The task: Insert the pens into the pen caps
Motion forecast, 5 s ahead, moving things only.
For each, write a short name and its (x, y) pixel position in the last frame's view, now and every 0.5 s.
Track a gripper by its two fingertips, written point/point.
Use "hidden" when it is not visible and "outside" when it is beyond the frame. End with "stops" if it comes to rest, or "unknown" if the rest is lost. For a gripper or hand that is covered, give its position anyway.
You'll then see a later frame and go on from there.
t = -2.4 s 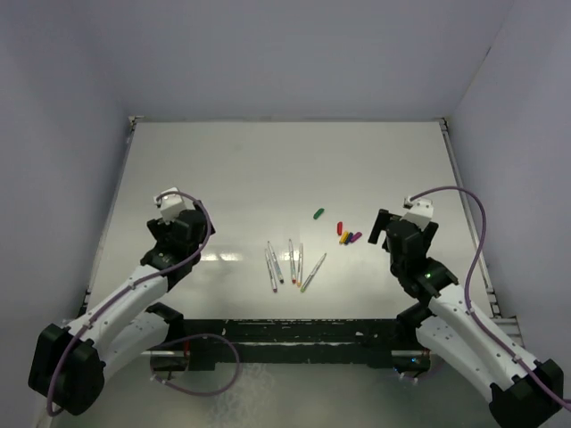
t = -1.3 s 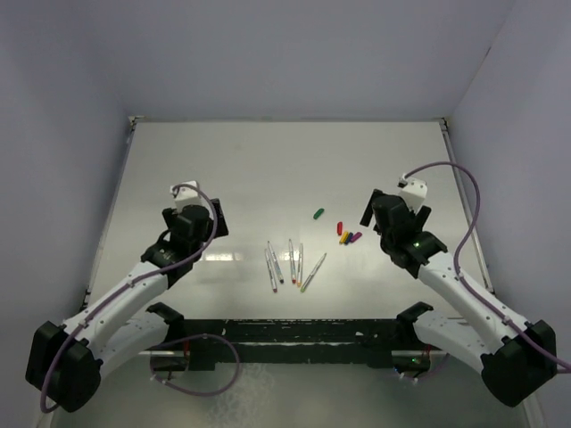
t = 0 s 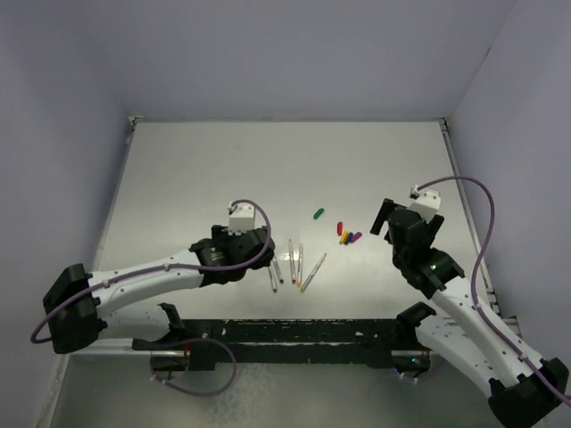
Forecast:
white pen with purple end: (270, 270) (270, 270) (269, 270) (262, 272) (248, 275) (246, 275) (245, 275) (245, 275) (246, 275) (251, 276) (255, 276)
robot's left gripper: (230, 248)/(262, 250) (237, 251)/(268, 254) (246, 260)/(275, 263) (245, 268)/(269, 269) (246, 271)/(266, 272) (237, 285)/(253, 285) (238, 277)/(251, 276) (240, 277)/(251, 276) (244, 276)/(249, 276) (248, 280)/(254, 280) (252, 284)/(259, 283)

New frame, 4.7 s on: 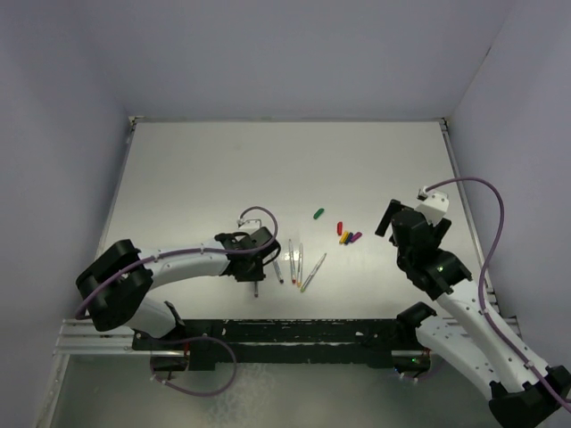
white pen with purple end: (255, 276) (255, 276) (250, 275) (244, 274) (250, 264) (258, 250) stops
robot's left gripper: (251, 283)/(257, 282) (252, 284)/(257, 283) (256, 283)/(256, 283) (244, 279)/(244, 279) (250, 265)/(250, 265) (255, 254)/(255, 254) (253, 255)/(253, 255) stops
robot's right gripper: (389, 218)/(422, 230) (392, 218)/(425, 231) (397, 220)/(422, 230) (397, 225)/(402, 227) (382, 229)/(392, 232) (367, 233)/(377, 237) (360, 227)/(372, 234) (357, 225)/(369, 232) (357, 229)/(369, 235) (356, 232)/(366, 238) (356, 233)/(366, 239)

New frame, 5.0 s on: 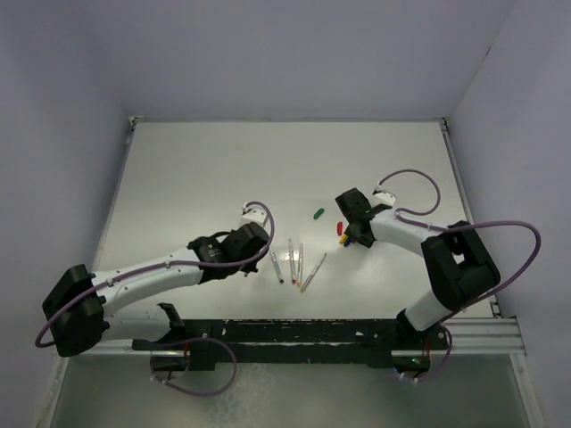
white pen with purple end: (256, 252) (256, 251) (256, 251) (263, 247) (273, 242) (298, 237) (319, 233) (324, 231) stops
purple pen cap: (356, 238) (358, 240) (359, 241) (359, 239) (359, 237) hidden (347, 191) (339, 189) (332, 191) stops
robot's left gripper: (252, 258)/(252, 258) (252, 255)/(252, 255) (250, 255)/(250, 255) (253, 255)/(253, 255) (271, 246)/(271, 246) (299, 243)/(299, 243) (322, 239)/(322, 239) (325, 237)/(325, 237) stops
robot's right gripper: (356, 234)/(366, 239) (359, 237)/(365, 240) (360, 238)/(361, 238) (359, 237)/(360, 237) (362, 227)/(363, 227) (360, 197)/(361, 197) (347, 187)/(348, 187) (340, 182)/(340, 182) (334, 185)/(335, 185) (333, 189)/(333, 189) (334, 190)/(334, 190)

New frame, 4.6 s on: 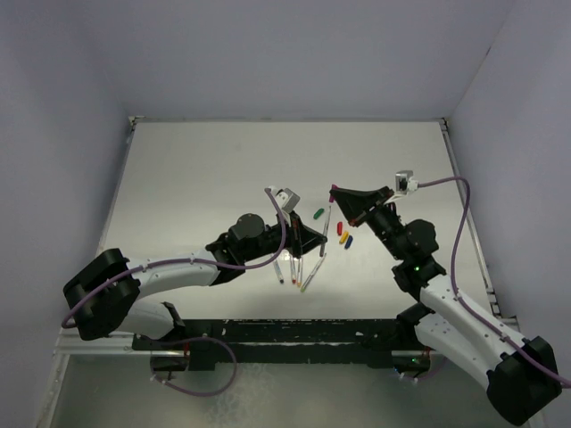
white pen with purple end: (326, 231) (326, 230) (327, 230) (326, 230) (326, 230) (325, 230) (320, 230) (315, 230) (308, 221) (277, 211) (258, 208)
purple pen cap: (333, 193) (333, 195) (332, 197) (331, 201) (330, 205) (327, 208) (321, 209) (314, 210) (307, 202) (274, 191) (257, 189)
robot's left gripper: (326, 238)/(326, 238) (326, 237)/(326, 237) (326, 236)/(326, 236) (326, 237)/(326, 237) (327, 235)/(327, 235) (326, 235)/(326, 235) (320, 234)/(320, 234) (316, 233)/(316, 233) (310, 226)/(310, 226) (281, 226)/(281, 226) (253, 210)/(253, 210)
robot's right gripper: (334, 189)/(334, 188) (334, 190)/(334, 190) (334, 191)/(334, 191) (333, 194)/(333, 194) (330, 202)/(331, 202) (323, 206)/(324, 206) (320, 209)/(320, 209) (312, 210)/(312, 210) (302, 205)/(308, 202) (309, 194)/(335, 182) (335, 196)/(367, 196)

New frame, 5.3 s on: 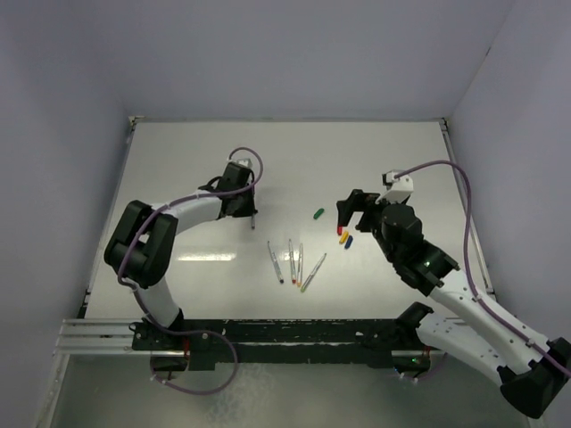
robot's left gripper: (253, 212)/(253, 212) (250, 211)/(256, 211) (245, 208)/(253, 207) (263, 244)/(273, 245) (267, 259)/(277, 261) (271, 259)/(280, 260) (261, 265)/(269, 267) (260, 266)/(267, 268) (266, 267)/(266, 267) stops
robot's right gripper: (339, 201)/(371, 202) (337, 204)/(369, 205) (340, 205)/(371, 207) (342, 207)/(373, 210) (344, 213)/(375, 217) (343, 215)/(374, 218) (343, 214)/(374, 217) (346, 214)/(376, 218) (347, 217)/(378, 220) (359, 232)/(377, 235) (351, 235)/(362, 237)

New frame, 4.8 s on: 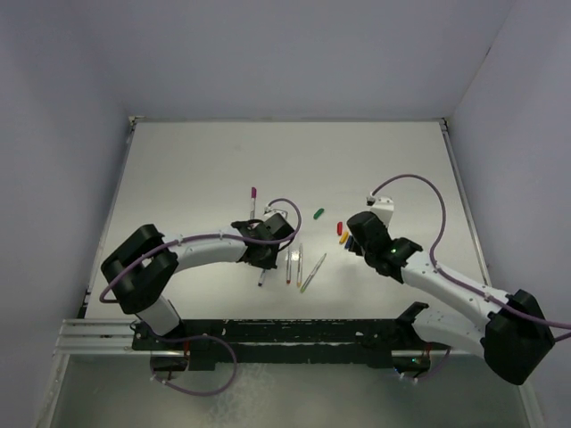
white pen with blue end: (267, 265) (267, 265) (267, 265) (267, 265) (267, 265) (267, 265) (267, 265) (267, 265) (267, 265) (268, 263) (278, 249)
robot's left gripper: (267, 266)/(267, 266) (265, 267)/(267, 267) (264, 268)/(268, 269) (266, 269)/(266, 269) (267, 269)/(267, 269) (267, 269)/(267, 269) (267, 269)/(267, 269) (267, 269)/(267, 269) (267, 269)/(267, 269) (267, 266)/(267, 266) (274, 248)/(274, 248)
robot's right gripper: (355, 239)/(366, 240) (348, 236)/(359, 237) (349, 238)/(358, 240) (349, 238)/(358, 240) (347, 238)/(356, 240) (348, 238)/(357, 240) (349, 239)/(357, 241) (348, 238)/(354, 240) (349, 240)/(350, 240) (352, 237)/(353, 237) (362, 209)/(363, 209)

